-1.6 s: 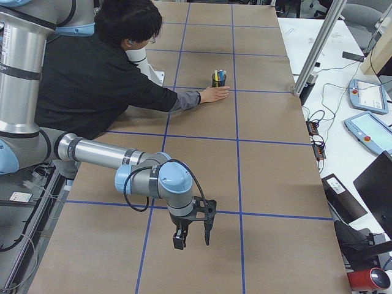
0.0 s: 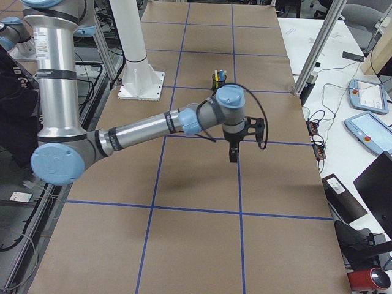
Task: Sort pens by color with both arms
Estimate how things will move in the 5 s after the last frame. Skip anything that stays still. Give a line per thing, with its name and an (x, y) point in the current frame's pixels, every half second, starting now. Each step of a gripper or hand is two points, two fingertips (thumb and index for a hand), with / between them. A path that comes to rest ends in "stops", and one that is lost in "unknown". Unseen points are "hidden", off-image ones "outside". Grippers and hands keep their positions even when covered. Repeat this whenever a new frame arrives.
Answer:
person's right hand: outside outside (27, 208)/(24, 218) (27, 205)/(25, 214) (27, 200)/(25, 208) (30, 190)/(28, 198) (37, 173)/(34, 181) (35, 165)/(33, 172) (5, 187)/(3, 194) outside outside
person's left hand: outside outside outside outside outside (61, 123)/(66, 128) (68, 111)/(73, 116) (73, 102)/(78, 107) outside outside outside
robot's left gripper: outside outside/(254, 2) (253, 3)/(255, 8) (246, 16)/(249, 21) (234, 28)/(237, 32) (228, 34)/(231, 39) (226, 38)/(229, 42) stops
robot's right gripper: (237, 141)/(236, 160) (254, 94)/(255, 109) (248, 73)/(250, 86) (240, 67)/(243, 78) (233, 65)/(237, 75) (226, 62)/(230, 71) (222, 65)/(225, 72) (222, 68)/(225, 74) (221, 70)/(224, 75) stops

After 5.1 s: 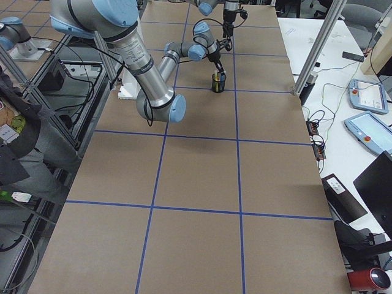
blue marker pen: (220, 80) (223, 79) (225, 75) (230, 71) (248, 83) (266, 96) (259, 94) (251, 94) (251, 105) (252, 111) (253, 111)
robot's left gripper: (224, 38)/(227, 43) (224, 38)/(227, 43) (225, 40)/(229, 44) (227, 44)/(233, 49) (227, 51)/(234, 56) (220, 61)/(231, 65) (219, 72)/(232, 73) (214, 78)/(227, 79) (214, 80)/(225, 80) (216, 80)/(224, 80) (218, 80)/(224, 80)
robot's right gripper: (222, 73)/(223, 75) (223, 70)/(224, 72) (229, 65)/(229, 67) (231, 58)/(232, 60) (260, 61)/(261, 63) (275, 87)/(275, 89) (270, 91)/(269, 93) (257, 88)/(256, 90) (253, 91)/(253, 93) (257, 89)/(256, 94) (272, 90)/(269, 101)

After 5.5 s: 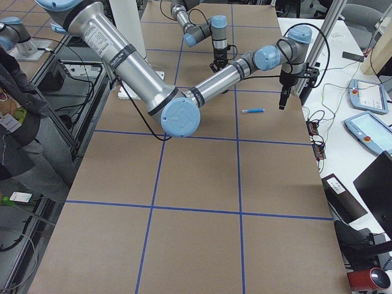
person's left hand: outside (37, 115)/(42, 118) outside outside outside (38, 97)/(43, 100) outside outside outside outside outside
robot's left gripper: (220, 80)/(223, 80) (221, 74)/(224, 74) (224, 67)/(227, 67) (234, 65)/(236, 65) (244, 77)/(245, 77) (247, 83)/(248, 84) (240, 91)/(240, 92) (231, 98)/(231, 99) (231, 99)/(231, 100) (232, 96)/(233, 101) (236, 82)/(237, 90)
robot's right gripper: (285, 96)/(281, 109) (290, 94)/(286, 108) (278, 102)/(274, 118) (263, 121)/(262, 138) (274, 139)/(271, 157) (283, 148)/(279, 168) (287, 147)/(283, 168) stops

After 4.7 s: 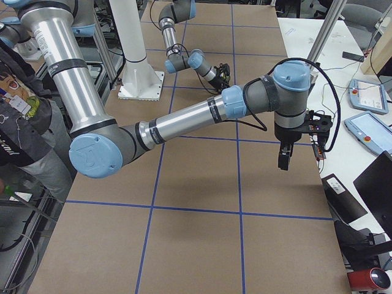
person's right hand: (4, 185)/(2, 192) (6, 182)/(4, 190) (6, 181)/(4, 188) (6, 181)/(4, 189) (9, 183)/(6, 191) (10, 182)/(8, 190) (10, 182)/(7, 190) (8, 184)/(5, 192) (10, 187)/(7, 195) (12, 190)/(9, 199) (15, 183)/(13, 191)
robot's left gripper: (233, 92)/(233, 100) (238, 73)/(239, 81) (238, 45)/(239, 52) (241, 30)/(242, 36) (243, 13)/(244, 19) (243, 7)/(244, 13) stops
robot's right gripper: (289, 148)/(284, 169) (289, 148)/(285, 169) (283, 132)/(281, 151) (267, 84)/(271, 99) (245, 71)/(251, 82) (240, 62)/(245, 72) (238, 63)/(242, 70) (233, 64)/(237, 70) (233, 69)/(236, 74) (233, 71)/(235, 74) (232, 73)/(234, 76)

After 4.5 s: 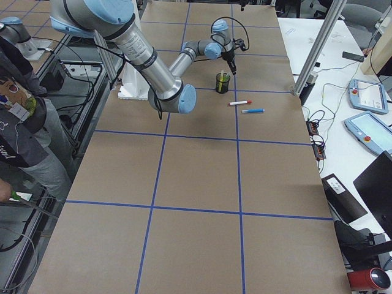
green highlighter: (224, 81) (224, 81) (223, 81) (222, 81) (221, 78) (226, 75) (238, 73) (250, 71) (256, 71) (249, 76) (248, 75)
person's right hand: (12, 190)/(9, 199) (16, 182)/(13, 190) (19, 173)/(17, 181) (23, 165)/(20, 173) (23, 165)/(20, 173) (20, 168)/(17, 176) (16, 170)/(13, 178) (12, 173)/(9, 181) (11, 175)/(8, 183) (15, 177)/(12, 186) (12, 186)/(9, 195)
robot's left gripper: (241, 5)/(242, 11) (241, 5)/(242, 11) (241, 5)/(242, 11) (241, 5)/(242, 11) (241, 6)/(242, 11) (243, 6)/(247, 9) (241, 9)/(247, 12) (241, 14)/(247, 17) (241, 22)/(247, 26) (240, 28)/(243, 30) (235, 40)/(236, 44)
robot's right gripper: (233, 71)/(235, 75) (232, 73)/(233, 76) (231, 73)/(232, 75) (230, 73)/(230, 74) (228, 71)/(229, 72) (230, 65)/(231, 67) (241, 59)/(242, 60) (261, 57)/(262, 58) (266, 66)/(267, 68) (260, 72)/(260, 73) (259, 69)/(259, 71)

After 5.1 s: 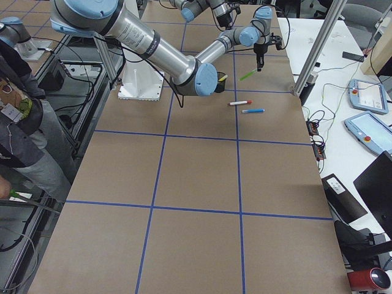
green highlighter: (248, 75) (249, 81) (250, 87) (251, 92) hidden hidden hidden hidden (251, 92) stops
person's right hand: (11, 188)/(8, 197) (10, 183)/(7, 191) (9, 178)/(6, 186) (8, 173)/(5, 181) (9, 172)/(6, 180) (10, 171)/(7, 180) outside outside outside outside outside
robot's left gripper: (235, 41)/(235, 45) (233, 43)/(233, 47) (230, 46)/(229, 50) (226, 56)/(226, 61) (228, 66)/(228, 69) (230, 69)/(230, 72) (227, 71)/(227, 75) (226, 73)/(226, 76) stops
robot's right gripper: (259, 70)/(259, 71) (258, 67)/(259, 73) (265, 67)/(266, 77) (274, 82)/(275, 94) (280, 103)/(280, 117) (278, 128)/(279, 143) (276, 138)/(275, 154) (263, 150)/(260, 168) (258, 156)/(255, 175) (258, 161)/(254, 180) (260, 159)/(256, 178)

